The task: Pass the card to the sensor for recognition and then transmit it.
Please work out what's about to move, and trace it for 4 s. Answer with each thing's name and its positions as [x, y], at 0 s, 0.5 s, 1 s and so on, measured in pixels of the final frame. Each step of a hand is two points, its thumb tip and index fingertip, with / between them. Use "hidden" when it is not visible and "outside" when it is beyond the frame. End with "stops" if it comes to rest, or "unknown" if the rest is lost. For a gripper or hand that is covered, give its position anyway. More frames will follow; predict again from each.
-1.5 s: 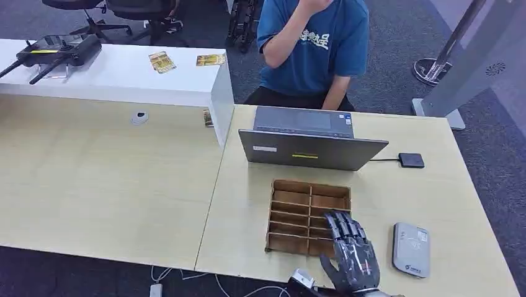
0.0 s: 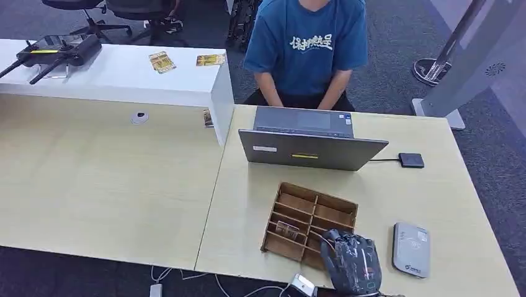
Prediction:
yellow printed card: [326, 242] [340, 233] [380, 193] [427, 146] [419, 123] [412, 100] [404, 77] [374, 48] [258, 24]
five-fingered robot hand: [325, 243]/[330, 234] [340, 238]/[343, 230] [384, 196]/[390, 188] [434, 144]/[445, 138] [424, 121]/[434, 114] [413, 98]/[423, 90] [403, 75]/[412, 66] [387, 89]/[436, 39] [390, 107]/[459, 53]
human hand on the right: outside outside outside [311, 84]/[299, 80] [338, 83]/[334, 78] [365, 81]/[368, 75] [392, 79]/[403, 72] [367, 55]/[376, 56] [275, 20]/[269, 32]

